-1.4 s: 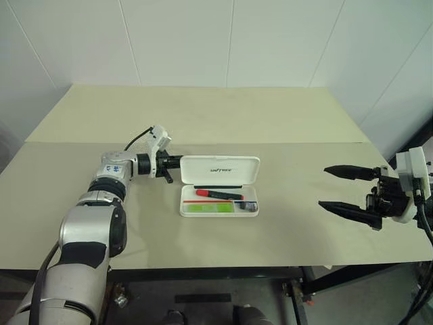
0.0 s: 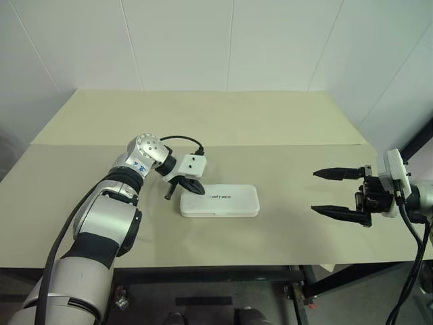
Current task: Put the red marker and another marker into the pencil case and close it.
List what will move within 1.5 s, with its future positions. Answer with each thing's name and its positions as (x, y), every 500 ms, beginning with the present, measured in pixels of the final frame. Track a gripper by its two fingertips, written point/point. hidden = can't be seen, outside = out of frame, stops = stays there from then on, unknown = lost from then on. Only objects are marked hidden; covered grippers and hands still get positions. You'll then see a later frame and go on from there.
left gripper: (205, 192)/(204, 194) (200, 179)/(200, 191) (191, 160)/(193, 184) (172, 166)/(173, 193)
right gripper: (313, 173)/(311, 207) (312, 175)/(311, 208) (312, 175)/(310, 209) (327, 164)/(321, 196)

